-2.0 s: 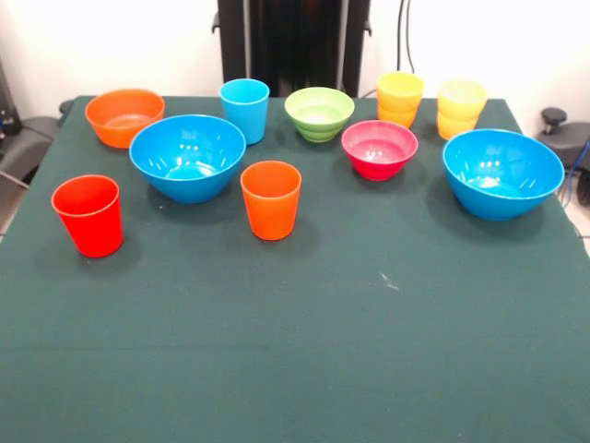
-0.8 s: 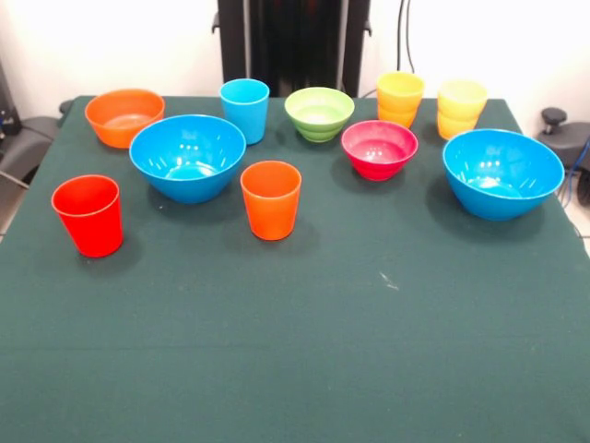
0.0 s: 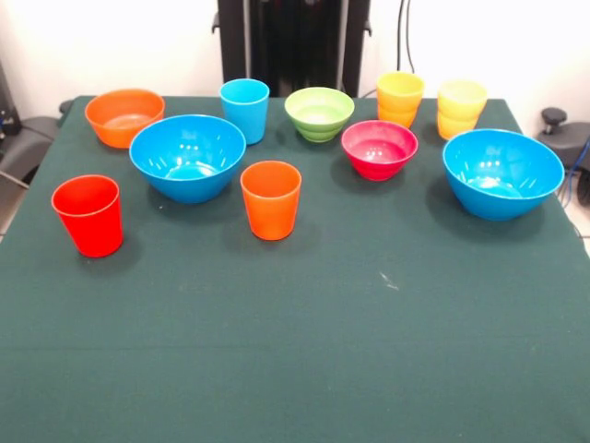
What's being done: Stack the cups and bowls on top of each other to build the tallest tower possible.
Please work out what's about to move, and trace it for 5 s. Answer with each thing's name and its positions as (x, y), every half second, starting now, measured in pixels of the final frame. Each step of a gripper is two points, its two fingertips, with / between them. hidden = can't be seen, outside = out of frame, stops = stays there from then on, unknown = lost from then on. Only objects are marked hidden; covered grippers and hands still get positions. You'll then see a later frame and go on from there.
gripper: (308, 3)/(273, 1) (269, 26)/(234, 25) (225, 58)/(190, 57) (208, 87)/(174, 88) (224, 101)/(191, 105) (245, 99)/(212, 104) (268, 105)/(236, 112) (281, 99)/(249, 106) (285, 78)/(252, 84) (319, 77)/(288, 84) (341, 72)/(311, 80)

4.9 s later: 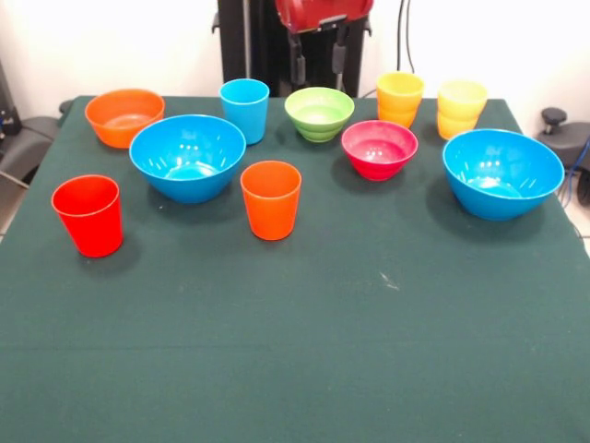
gripper: (337, 73)/(308, 81) (358, 74)/(330, 82) (384, 85)/(357, 95) (390, 104)/(364, 114) (378, 116)/(352, 125) (368, 115)/(342, 124) (365, 109)/(337, 117) (366, 91)/(335, 97) (351, 63)/(317, 66) (378, 57)/(346, 61) (384, 57)/(353, 62)

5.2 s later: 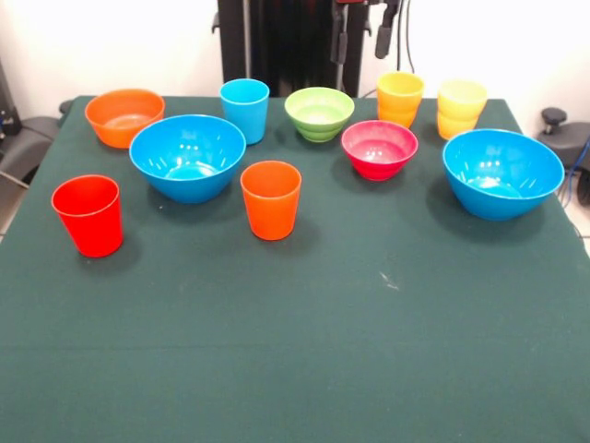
gripper: (380, 57)/(348, 61) (375, 57)/(343, 61) (373, 67)/(342, 71) (374, 74)/(345, 79) (366, 83)/(336, 86) (360, 81)/(330, 85) (360, 81)/(330, 84) (363, 89)/(334, 94) (372, 105)/(345, 111) (374, 117)/(348, 123) (371, 119)/(344, 125)

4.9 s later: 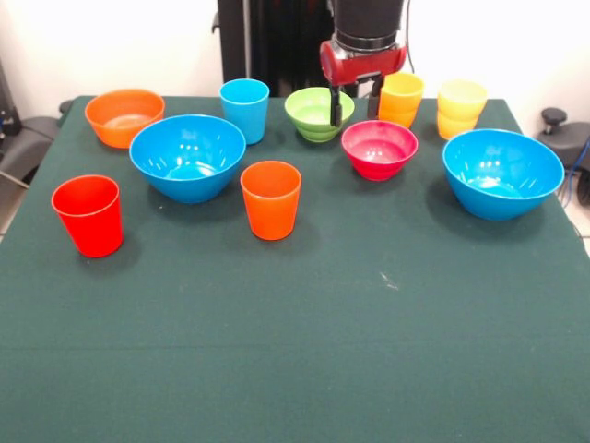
gripper: (371, 119)/(344, 125) (372, 119)/(346, 125) (367, 118)/(341, 124) (369, 118)/(343, 123) (373, 117)/(347, 123) (376, 118)/(350, 123) (376, 120)/(350, 125) (376, 124)/(350, 129) (374, 128)/(348, 133) (375, 148)/(348, 153) (367, 150)/(341, 154)

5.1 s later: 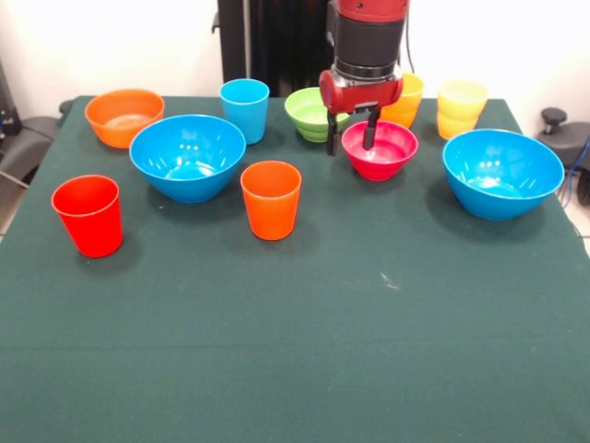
pink bowl: (379, 150) (379, 150) (379, 150) (381, 150) (390, 146) (391, 146) (391, 147) (392, 155) (389, 165) (386, 172) (375, 178)
gripper: (367, 149)/(341, 154) (375, 148)/(350, 153) (377, 149)/(353, 154) (377, 150)/(353, 155) (364, 152)/(364, 152) (363, 152)/(363, 152) (364, 153)/(364, 153) (366, 152)/(366, 152) (366, 150)/(366, 150) (364, 156)/(364, 156) (349, 164)/(349, 164)

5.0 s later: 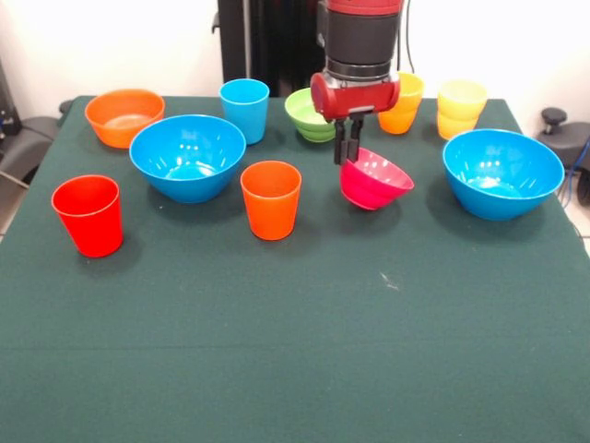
pink bowl: (375, 178) (374, 184) (380, 192) (383, 199) (378, 186) (367, 162) (347, 152) (327, 150) (329, 149) (320, 150) (301, 150)
gripper: (350, 163)/(350, 163) (347, 169)/(347, 169) (355, 176)/(355, 176) (354, 186)/(354, 186) (348, 163)/(348, 163) (338, 138)/(338, 138) (306, 134)/(306, 134) (288, 132)/(288, 132) (294, 131)/(294, 131) (283, 133)/(283, 133) (262, 137)/(262, 137)

